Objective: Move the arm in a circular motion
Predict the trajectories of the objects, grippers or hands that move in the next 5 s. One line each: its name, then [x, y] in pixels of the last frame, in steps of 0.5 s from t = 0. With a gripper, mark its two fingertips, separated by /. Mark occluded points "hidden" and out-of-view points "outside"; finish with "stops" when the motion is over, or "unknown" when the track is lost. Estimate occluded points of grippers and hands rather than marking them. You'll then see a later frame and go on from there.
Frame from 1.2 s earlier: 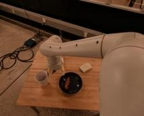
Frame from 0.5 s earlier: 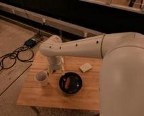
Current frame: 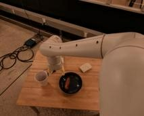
robot's right gripper: [50, 76]/[64, 75] [50, 76]/[64, 75] [50, 76]/[64, 75] [63, 76]/[78, 77] [78, 69]/[92, 72] [82, 58]/[95, 60] [74, 52]/[86, 53] [60, 53]/[71, 52] [42, 58]/[53, 54] [28, 69]/[41, 62] [35, 80]/[51, 75]

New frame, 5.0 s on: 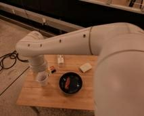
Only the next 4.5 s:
robot's right gripper: [35, 80]/[51, 75] [62, 81]/[79, 83] [92, 76]/[109, 82] [101, 58]/[117, 64] [83, 48]/[96, 50] [62, 48]/[74, 47] [44, 55]/[55, 51] [32, 67]/[44, 59] [35, 74]/[50, 68] [49, 75]/[65, 72]

